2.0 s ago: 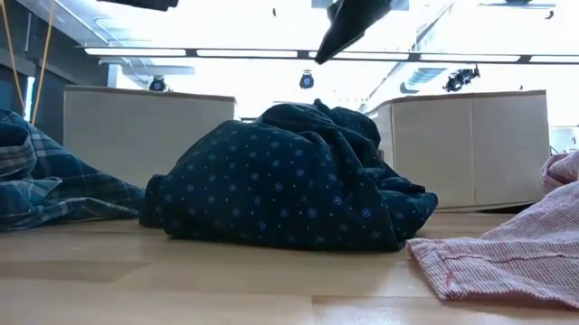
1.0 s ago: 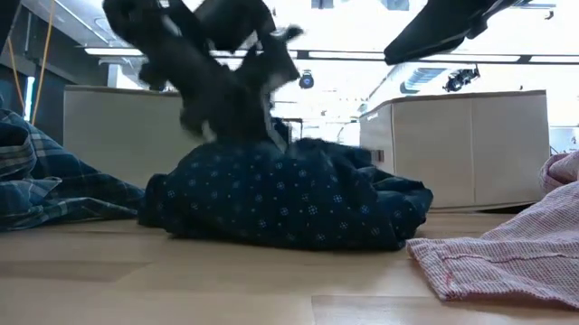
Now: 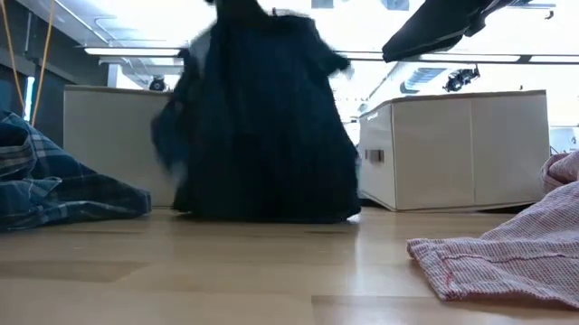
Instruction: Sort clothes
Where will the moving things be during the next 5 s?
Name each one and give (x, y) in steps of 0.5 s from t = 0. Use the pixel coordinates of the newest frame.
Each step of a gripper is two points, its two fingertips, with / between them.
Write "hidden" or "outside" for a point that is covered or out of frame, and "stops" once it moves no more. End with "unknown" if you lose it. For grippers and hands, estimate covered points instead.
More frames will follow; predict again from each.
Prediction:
navy patterned garment: (259, 125) (199, 32) hidden hidden hidden hidden hidden hidden hidden hidden hidden
blue plaid garment: (36, 179) (36, 179) (36, 179) (36, 179) (36, 179) (36, 179) (36, 179) (38, 179) (49, 182) (59, 185) (86, 184)
robot's left gripper: (276, 33)/(276, 33) outside (209, 8)/(209, 9) (190, 121)/(191, 122) (178, 153)/(182, 158) (159, 91)/(167, 92) (146, 172)/(150, 175) (153, 112)/(157, 114) (148, 38)/(148, 32) outside (153, 193)/(155, 184)
robot's right gripper: (384, 51)/(384, 58) (378, 44)/(379, 50) (377, 45)/(379, 51) (378, 46)/(379, 52) (378, 47)/(380, 53) (377, 49)/(378, 54) (373, 53)/(376, 58) (371, 52)/(375, 57) (274, 35)/(273, 44) (181, 77)/(190, 83) (303, 140)/(298, 136)

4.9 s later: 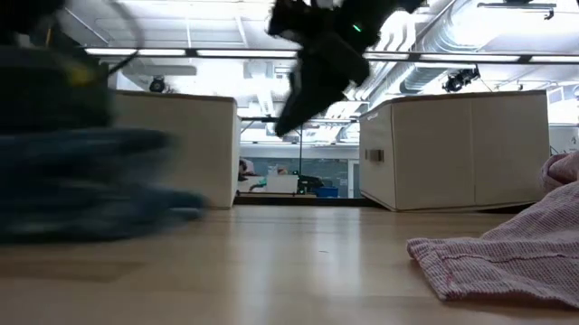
blue plaid garment: (68, 188) (158, 168) (194, 167) (216, 178) (262, 120) (313, 44) (311, 62) (275, 129) (240, 144) (248, 159) (257, 174)
pink checked garment: (538, 239) (538, 239) (538, 239) (538, 239) (538, 239) (538, 239) (538, 239) (540, 233) (547, 203) (544, 217) (541, 231)
robot's left gripper: (49, 219)/(51, 212) (277, 62)/(278, 52) (153, 94)/(154, 91) (136, 98)/(138, 96) (137, 91)/(138, 89) (151, 75)/(152, 74) outside outside outside outside (298, 71)/(308, 64)
robot's right gripper: (280, 130)/(277, 127) (307, 124)/(306, 128) (196, 101)/(201, 113) (207, 241)/(208, 239) (303, 80)/(303, 80) outside outside (319, 44)/(319, 44) (269, 38)/(269, 38) (292, 99)/(293, 97) (367, 59)/(368, 65)

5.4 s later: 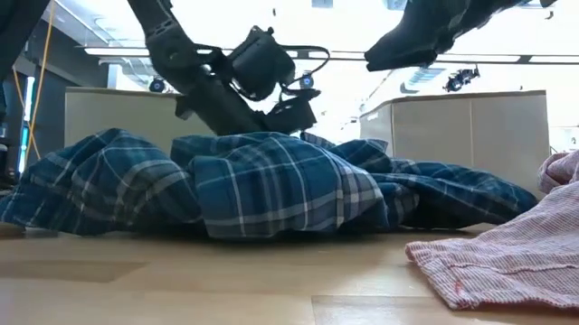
blue plaid garment: (264, 186) (238, 152) (222, 131) hidden hidden hidden hidden hidden hidden hidden hidden
robot's left gripper: (308, 210)/(317, 216) (271, 214)/(271, 214) outside outside (166, 143)/(167, 143) (162, 152)/(166, 154) (187, 96)/(196, 96) (193, 171)/(199, 172) (194, 104)/(200, 103) (170, 169)/(177, 170) (199, 79)/(204, 76)
robot's right gripper: (365, 57)/(367, 67) (366, 58)/(367, 68) (363, 45)/(363, 56) (364, 45)/(363, 56) (364, 44)/(363, 56) (364, 44)/(363, 55) (364, 44)/(363, 55) (364, 44)/(363, 56) (364, 46)/(363, 58) (366, 53)/(365, 63) (429, 22)/(414, 41)

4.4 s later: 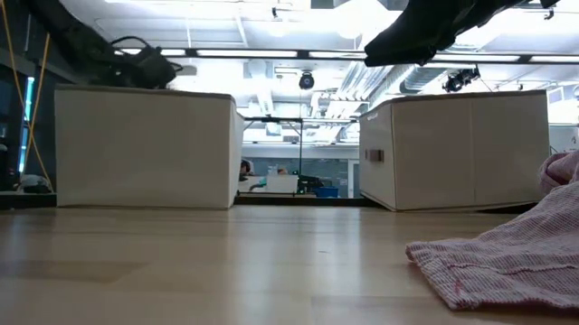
pink checked garment: (538, 243) (538, 243) (538, 243) (506, 194) (465, 134) (425, 59) (426, 30) (431, 92) hidden hidden hidden
robot's left gripper: (169, 169)/(176, 169) (195, 102)/(200, 100) (205, 41)/(207, 34) (211, 70)/(213, 65) (217, 73)/(220, 68) stops
robot's right gripper: (366, 51)/(365, 62) (397, 35)/(386, 46) outside outside (520, 70)/(517, 72) outside outside (428, 56)/(429, 56) (463, 181)/(464, 180) (460, 136)/(467, 132) (469, 73)/(472, 77)

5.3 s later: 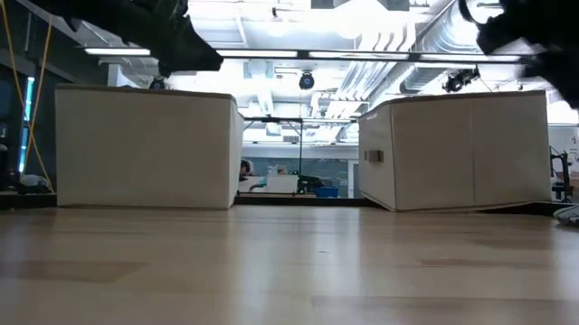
white striped sock: (572, 215) (571, 217) (476, 179) (327, 111) (327, 93) (360, 77) (402, 52) hidden hidden hidden hidden
beige fabric bin: (455, 152) (455, 152) (455, 152) (455, 152) (455, 152) (455, 152) (455, 152) (455, 152) (466, 148) (470, 147) (464, 147)
robot's left gripper: (220, 66)/(222, 60) (222, 61)/(223, 54) (225, 69)/(226, 64) (258, 47)/(255, 43) (297, 45)/(295, 40) (317, 109)/(323, 108) (318, 109)/(323, 108) (314, 96)/(319, 90) (288, 74)/(292, 68) (286, 80)/(290, 75) (286, 80)/(290, 75)
robot's right gripper: outside/(577, 107) outside (501, 201)/(500, 201) (338, 65)/(338, 65) (334, 71)/(334, 71) (355, 23)/(355, 23) (396, 28)/(396, 27) (430, 87)/(441, 84) (453, 95)/(460, 102) (452, 92)/(451, 95) (476, 36)/(460, 57)

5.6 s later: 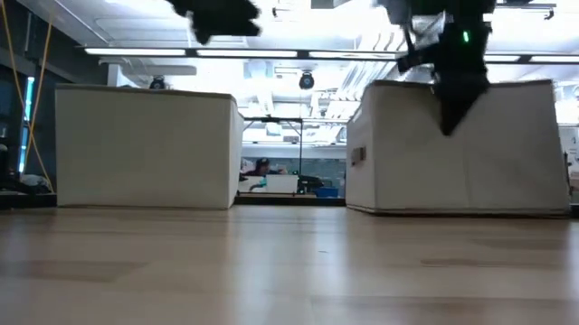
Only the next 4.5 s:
beige fabric bin: (148, 148) (148, 148) (147, 147) (139, 144) (131, 146) (122, 146) (119, 142) (122, 140) (127, 142) (131, 144)
robot's left gripper: (261, 31)/(260, 16) (172, 67)/(172, 67) (172, 92)/(172, 93) (159, 79)/(159, 79) (161, 107)/(161, 107) (161, 114)/(161, 114) (140, 103)/(138, 104) (154, 43)/(150, 35) (107, 163)/(102, 167) (129, 117)/(129, 115)
robot's right gripper: (449, 135)/(449, 129) (375, 38)/(375, 38) (375, 36)/(375, 37) (376, 36)/(375, 38) (375, 36)/(375, 38) (378, 39)/(378, 40) (383, 41)/(382, 43) (428, 67)/(418, 70) (451, 167)/(447, 160) (460, 81)/(451, 86)

